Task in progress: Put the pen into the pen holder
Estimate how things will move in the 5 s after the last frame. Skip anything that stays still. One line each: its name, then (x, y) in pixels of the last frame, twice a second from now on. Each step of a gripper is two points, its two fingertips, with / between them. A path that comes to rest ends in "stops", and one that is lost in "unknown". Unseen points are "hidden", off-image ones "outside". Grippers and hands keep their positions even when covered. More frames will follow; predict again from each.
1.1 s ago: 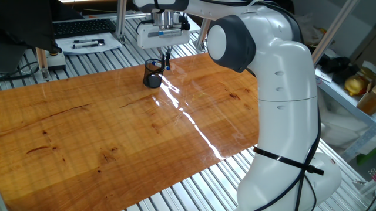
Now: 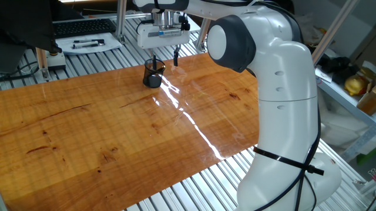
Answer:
robot gripper: (154, 69)/(176, 66) (154, 69)/(172, 66) (153, 69)/(168, 67) (153, 69)/(164, 68) (152, 70)/(161, 68) (152, 70)/(157, 69) (151, 69)/(154, 69) (151, 66)/(153, 66) (154, 60)/(156, 60) (157, 62)/(159, 61) (158, 66)/(160, 66)

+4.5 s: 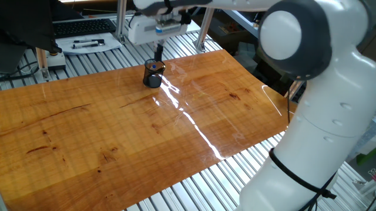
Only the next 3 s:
robot gripper: (157, 62)/(159, 61) (158, 66)/(160, 66) (158, 69)/(160, 69) (159, 66)/(161, 66) (159, 64)/(161, 64) stops

